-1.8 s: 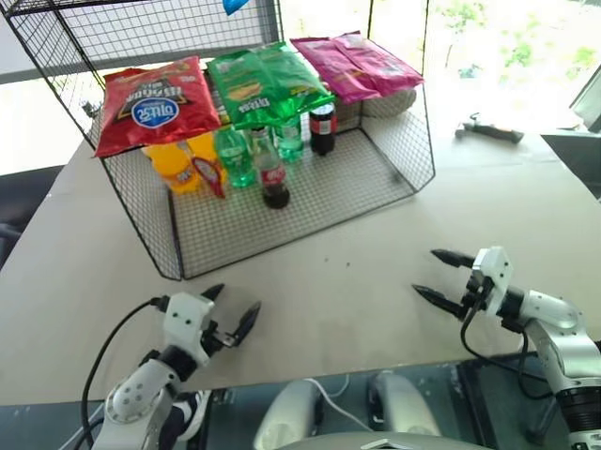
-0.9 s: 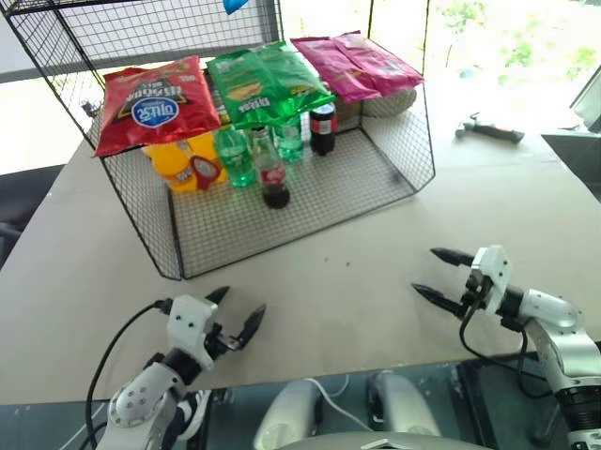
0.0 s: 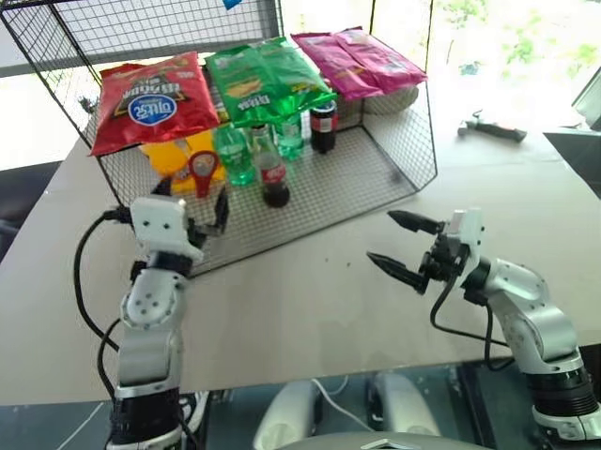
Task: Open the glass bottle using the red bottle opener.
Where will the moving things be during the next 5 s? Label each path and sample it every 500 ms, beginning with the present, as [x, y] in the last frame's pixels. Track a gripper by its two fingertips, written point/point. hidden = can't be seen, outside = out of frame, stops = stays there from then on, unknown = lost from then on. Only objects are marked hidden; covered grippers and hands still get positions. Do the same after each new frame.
red bottle opener: [203, 172] [203, 170] [205, 179] [209, 178] [260, 180] [308, 192] [344, 203] [346, 203] [389, 174] [421, 152] [396, 169]
left gripper: [170, 176]/[224, 187] [177, 170]/[214, 169] [195, 172]/[210, 169] [209, 169]/[215, 167] [261, 169]/[267, 167] [312, 180]/[317, 178] [350, 193]/[355, 191] [347, 194]/[356, 193] [317, 195]/[342, 202] [268, 183]/[310, 195] [239, 162]/[285, 169]
right gripper: [387, 213]/[366, 253] [389, 210]/[367, 251] [390, 210]/[368, 250] [389, 209]/[367, 249] [375, 218]/[353, 252] [358, 222]/[340, 248] [344, 227]/[334, 241] [344, 230]/[339, 238] [386, 200]/[378, 204] [420, 172]/[409, 175] [400, 183]/[392, 188]

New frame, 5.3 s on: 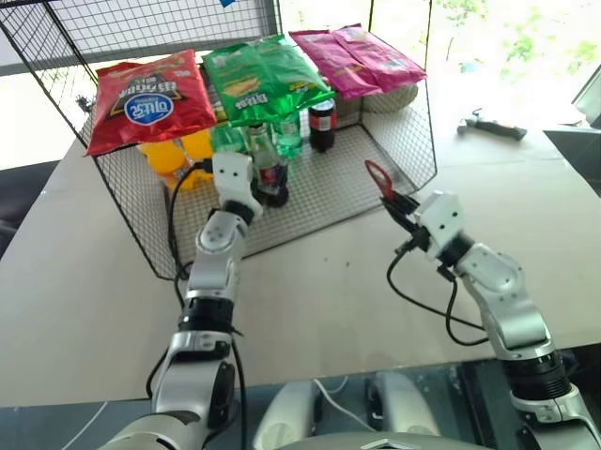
red bottle opener: [381, 181] [377, 182] [392, 169] [395, 166] [395, 167] [395, 167] [394, 164] [387, 164] [358, 183] [339, 191] [331, 194]
glass cola bottle: [269, 171] [270, 170] [309, 209] [321, 223] [323, 226] stops
red metal bottle cap: [258, 127] [260, 125] [299, 164] [316, 180] [321, 186] [321, 190] stops
left gripper: [242, 157]/[286, 164] [254, 157]/[292, 163] [297, 194]/[336, 208] [312, 196]/[351, 218] [318, 183]/[357, 213] [328, 179]/[361, 211] [326, 179]/[359, 209] [321, 189]/[350, 203] [320, 190]/[349, 204] [317, 191]/[347, 207] [316, 192]/[345, 208]
right gripper: [388, 192]/[380, 198] [383, 192]/[377, 199] [397, 180]/[391, 186] [400, 178]/[393, 184] [400, 178]/[393, 185] [401, 178]/[394, 185] [399, 176]/[392, 182] [392, 175]/[385, 182] [366, 185]/[361, 192] [352, 184]/[349, 192] [346, 184]/[343, 193]

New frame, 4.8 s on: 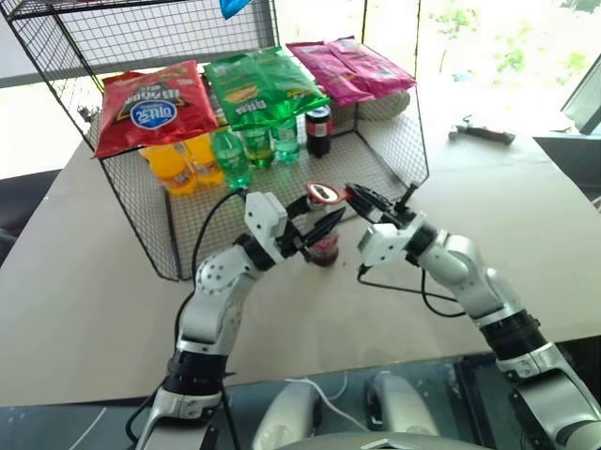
red bottle opener: [332, 194] [330, 195] [329, 196] [329, 195] [331, 190] [335, 186] [345, 170] [352, 158] [360, 162] [374, 181] [389, 200]
red metal bottle cap: [320, 192] [319, 193] [318, 194] [318, 194] [320, 192] [322, 190] [310, 230] [300, 265] [299, 270] stops
left gripper: [316, 192]/[346, 208] [315, 192]/[344, 207] [314, 191]/[342, 206] [314, 191]/[341, 206] [315, 190]/[343, 204] [317, 190]/[346, 204] [317, 189]/[347, 203] [317, 188]/[347, 202] [316, 194]/[346, 210] [312, 206]/[344, 230] [309, 219]/[343, 250]
right gripper: [347, 184]/[344, 192] [345, 185]/[343, 193] [344, 186]/[342, 194] [344, 186]/[342, 193] [348, 177]/[348, 184] [353, 169]/[353, 177] [365, 150]/[363, 159] [373, 137]/[371, 147] [380, 146]/[377, 155] [389, 177]/[385, 184] [399, 208]/[393, 214]

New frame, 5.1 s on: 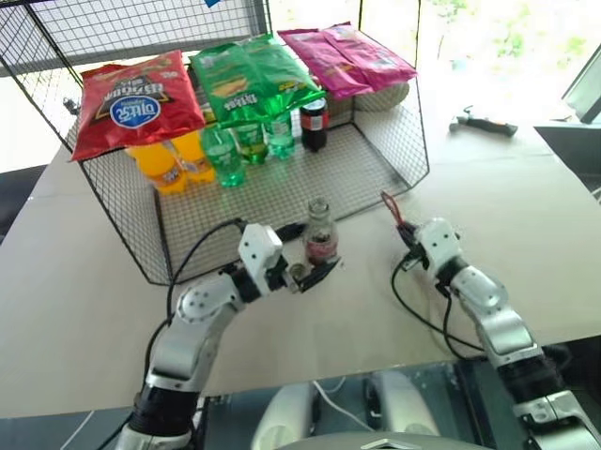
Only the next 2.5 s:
red bottle opener: [393, 211] [401, 226] stops
glass cola bottle: [320, 233] [318, 216] [320, 229] stops
left gripper: [308, 223]/[341, 258] [298, 225]/[330, 258] [297, 222]/[326, 258] [303, 218]/[334, 255] [306, 220]/[336, 253] [296, 238]/[326, 274]
right gripper: [404, 222]/[397, 228] [413, 214]/[381, 235] [406, 203]/[373, 229] [362, 183]/[332, 216] [362, 182]/[332, 216] [386, 181]/[352, 210]

